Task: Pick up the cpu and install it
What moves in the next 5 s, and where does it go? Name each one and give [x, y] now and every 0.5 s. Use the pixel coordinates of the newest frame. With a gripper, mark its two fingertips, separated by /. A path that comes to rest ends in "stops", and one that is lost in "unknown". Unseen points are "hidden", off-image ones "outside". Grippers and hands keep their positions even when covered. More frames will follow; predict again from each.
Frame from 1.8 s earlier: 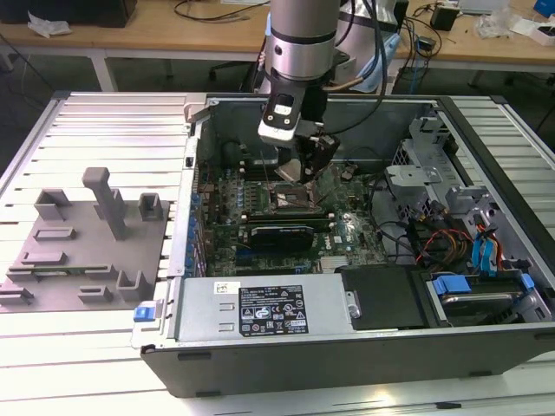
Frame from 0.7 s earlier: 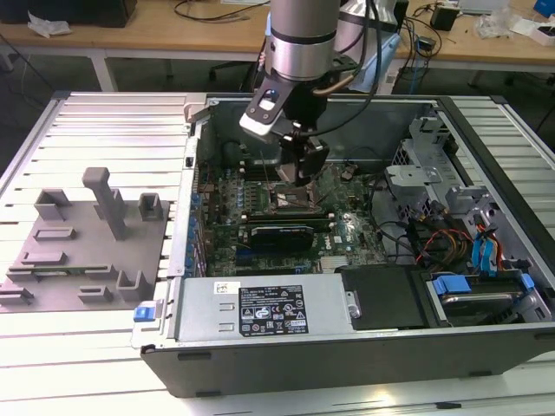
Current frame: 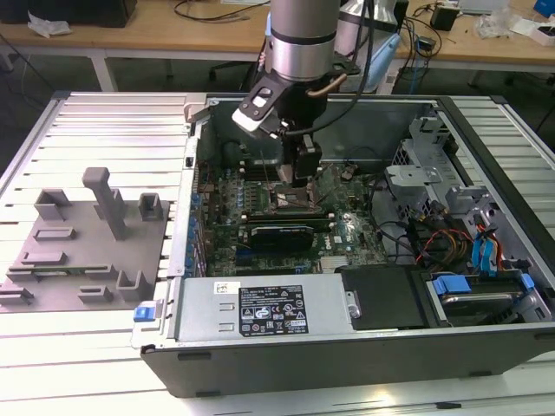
square silver CPU: [292, 173] [292, 174] [292, 176] [293, 177] [293, 179] [292, 184] [292, 188] [291, 193] stops
gripper: [297, 186]/[290, 168] [295, 188]/[291, 169] [294, 187]/[291, 167] [294, 187]/[291, 167] [295, 190]/[293, 170] [295, 192]/[292, 173] [295, 195]/[293, 176] [291, 208]/[289, 189] stops

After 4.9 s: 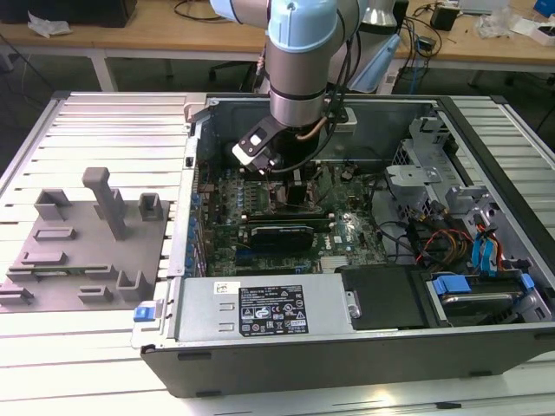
gripper: [292, 209]/[289, 188] [292, 208]/[289, 187] [292, 205]/[289, 184] [292, 203]/[289, 182] [291, 198]/[290, 189] stops

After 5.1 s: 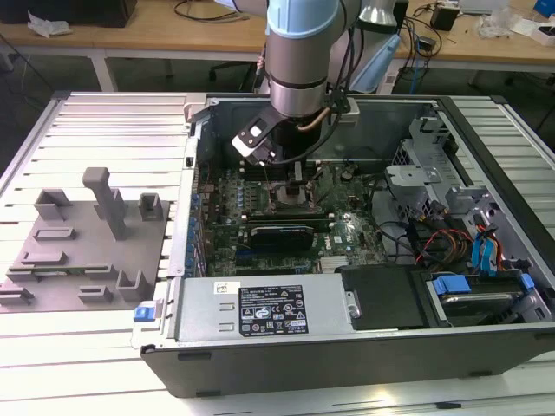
gripper: [292, 194]/[292, 194] [293, 186]/[293, 186] [295, 174]/[295, 174] [297, 173]/[297, 173] [298, 173]/[298, 173] [299, 173]/[299, 173] [301, 164]/[301, 163] [325, 165]/[325, 164] [351, 166]/[351, 165] [350, 177]/[350, 177] [341, 173]/[341, 173]

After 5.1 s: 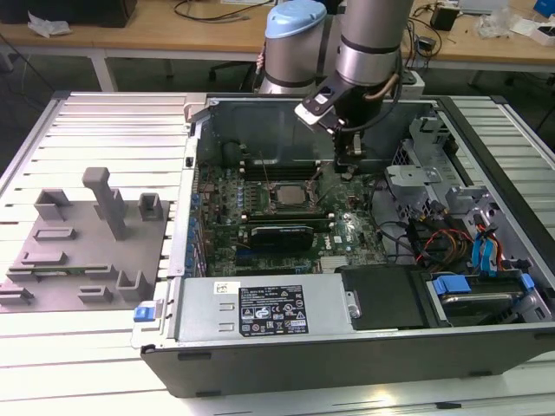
metal CPU socket load plate: [323, 183] [313, 186] [304, 190] [294, 193] stops
gripper: [338, 172]/[338, 172] [328, 171]/[328, 170] [318, 169]/[318, 169] [314, 170]/[314, 170] [305, 173]/[305, 173] [300, 176]/[300, 176] [294, 179]/[294, 179] [293, 187]/[293, 187] stops

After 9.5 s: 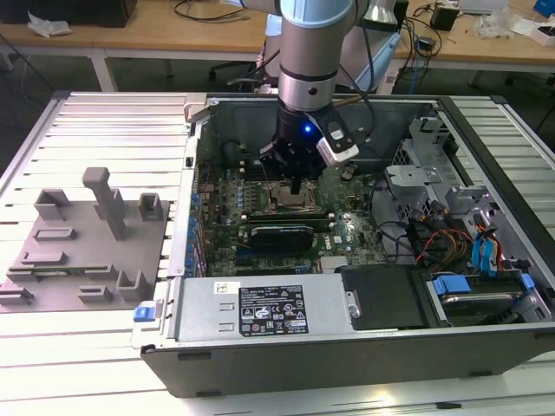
gripper: [295, 193]/[294, 193] [292, 193]/[292, 193] [287, 193]/[287, 193] [279, 195]/[278, 195] [273, 197]/[273, 198] stops

